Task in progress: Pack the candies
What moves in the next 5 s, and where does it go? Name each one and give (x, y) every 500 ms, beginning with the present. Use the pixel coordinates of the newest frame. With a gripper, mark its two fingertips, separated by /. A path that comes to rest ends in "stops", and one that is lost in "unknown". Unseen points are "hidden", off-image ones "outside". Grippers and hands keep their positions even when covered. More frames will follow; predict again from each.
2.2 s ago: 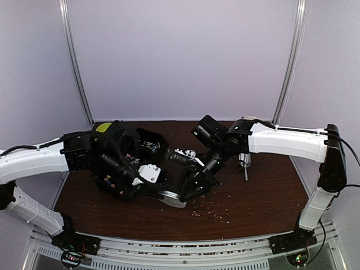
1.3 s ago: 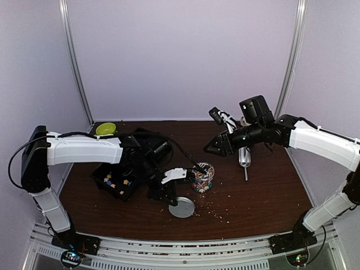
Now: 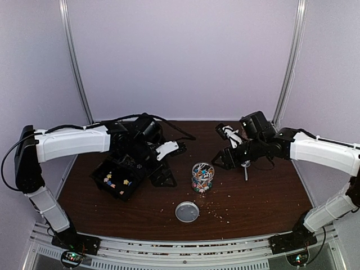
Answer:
round metal lid: (187, 212) (187, 212) (187, 212) (187, 212) (187, 212) (187, 212) (187, 212) (186, 211) (186, 210) hidden (199, 170)
clear jar of candies: (202, 177) (202, 177) (193, 173) (180, 166) (178, 164) (178, 164) (178, 164) (178, 164) (178, 164) (178, 164) hidden
robot's left gripper: (168, 169)/(175, 186) (139, 134)/(156, 151) (125, 147)/(145, 160) (144, 160)/(160, 178) (168, 184)/(173, 206) (182, 202)/(178, 221) (183, 214)/(178, 226) (181, 219)/(179, 224) (181, 220)/(181, 221) (186, 209)/(186, 210) (197, 190)/(198, 190)
robot's right gripper: (212, 163)/(221, 158) (209, 182)/(218, 175) (197, 181)/(207, 175) (181, 170)/(190, 163) (191, 144)/(199, 138) (199, 138)/(206, 133) (200, 133)/(207, 128) (205, 146)/(213, 142) (213, 146)/(223, 140) (222, 146)/(239, 133) (228, 151)/(245, 135)

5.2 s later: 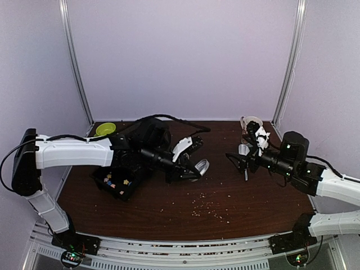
round metal lid: (199, 170) (203, 156) (208, 141) (209, 145) (210, 144) (211, 146) (211, 148) (211, 150) (215, 143) (218, 141) (219, 143)
robot's left gripper: (199, 176)/(199, 176) (202, 151)/(202, 151) (207, 142)/(207, 142) (207, 144)/(207, 144) (208, 144)/(208, 144) (210, 148)/(210, 148) (210, 148)/(210, 148) (209, 150)/(209, 152) (168, 132)/(177, 136) (160, 147)/(173, 145) (171, 151)/(181, 148)
robot's right gripper: (226, 155)/(242, 137) (211, 175)/(223, 149) (205, 167)/(221, 142) (204, 161)/(220, 137) (204, 160)/(221, 135) (204, 161)/(220, 136) (204, 162)/(217, 139) (203, 164)/(216, 141) (208, 155)/(222, 134) (212, 155)/(226, 134) (213, 157)/(226, 137)

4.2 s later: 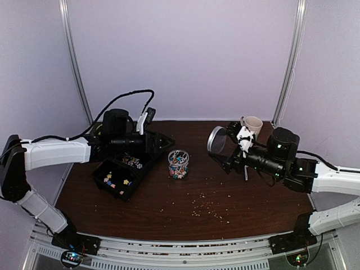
round metal lid: (217, 141) (218, 142) (220, 143) (221, 146) (220, 151) (213, 158) (205, 163) (202, 168) (203, 171) stops
clear jar of candies: (178, 164) (179, 165) (179, 165) (190, 173) (201, 182) stops
robot's left gripper: (162, 141)/(174, 143) (165, 150)/(177, 147) (174, 151)/(183, 148) (187, 159)/(195, 158) (185, 165)/(194, 164) (176, 160)/(186, 166) (174, 168)/(183, 180) (185, 175)/(191, 193) (193, 176)/(198, 194) stops
robot's right gripper: (210, 153)/(224, 132) (212, 157)/(226, 137) (213, 156)/(227, 136) (214, 156)/(228, 136) (218, 164)/(230, 143) (209, 171)/(219, 151) (203, 177)/(211, 158) (204, 181)/(210, 163) stops

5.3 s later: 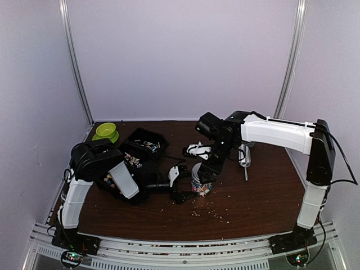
robot's right gripper: (202, 182)/(210, 165) (202, 182)/(209, 165) (200, 180)/(208, 162) (199, 182)/(208, 164) (199, 180)/(208, 164) (199, 181)/(208, 166) (201, 182)/(210, 166) (200, 182)/(209, 165) (201, 184)/(211, 166) (202, 182)/(212, 163) (202, 167)/(216, 150)

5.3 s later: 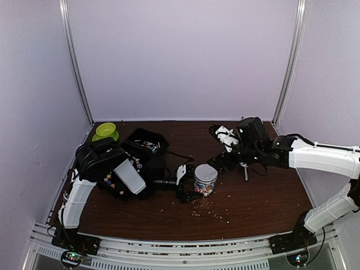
robot's right gripper: (208, 162)/(224, 145) (209, 159)/(226, 144) (207, 164)/(223, 150) (210, 173)/(225, 159) (211, 170)/(227, 157) (215, 165)/(232, 154) (213, 167)/(229, 157) (206, 167)/(217, 149) (205, 183)/(208, 162) (203, 182)/(206, 162) (202, 181)/(206, 163)

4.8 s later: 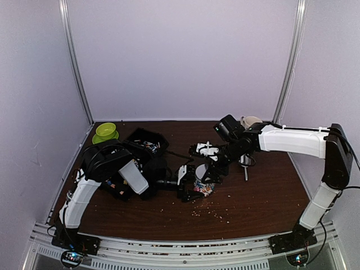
robot's right gripper: (203, 181)/(206, 162) (202, 181)/(206, 164) (201, 180)/(206, 164) (200, 179)/(205, 163) (201, 179)/(208, 163) (199, 178)/(206, 161) (197, 177)/(205, 158) (201, 172)/(211, 156) (201, 175)/(211, 160) (200, 177)/(209, 163) (200, 178)/(209, 164)

